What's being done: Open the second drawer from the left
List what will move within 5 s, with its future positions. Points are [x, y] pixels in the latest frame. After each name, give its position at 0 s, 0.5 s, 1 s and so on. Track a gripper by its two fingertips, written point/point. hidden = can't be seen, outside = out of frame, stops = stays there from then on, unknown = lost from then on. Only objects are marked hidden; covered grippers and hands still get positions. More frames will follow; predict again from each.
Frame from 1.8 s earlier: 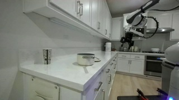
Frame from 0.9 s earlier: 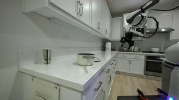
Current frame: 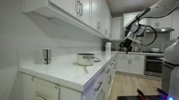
gripper: [126, 54]/[120, 51] [126, 58]/[120, 55] [125, 60]/[119, 56] [124, 62]/[118, 57] [122, 65]/[117, 61] [119, 68]/[114, 64] [117, 71]/[112, 66] [116, 72]/[111, 67] [115, 74]/[111, 69] [114, 74]/[110, 70] [111, 72]/[107, 68]

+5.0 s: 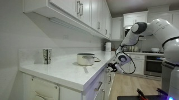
white-fronted wooden drawer: [106, 71] [106, 71] [106, 71] [106, 71] [106, 71] [107, 72] [111, 73] [114, 74] [116, 75] [118, 75] [119, 76]
gripper: [111, 72]/[107, 68] [111, 74]/[107, 71] [110, 74]/[107, 72] [108, 72]/[108, 72] [109, 72]/[108, 72] [109, 73]/[108, 72] [117, 74]/[116, 73] [128, 75]/[127, 74] [132, 72]/[130, 71] [135, 72]/[134, 72] [140, 74]/[138, 73]

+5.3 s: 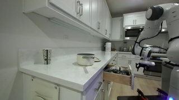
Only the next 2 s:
gripper: [143, 72]/[138, 71] [145, 68]/[137, 67] stops

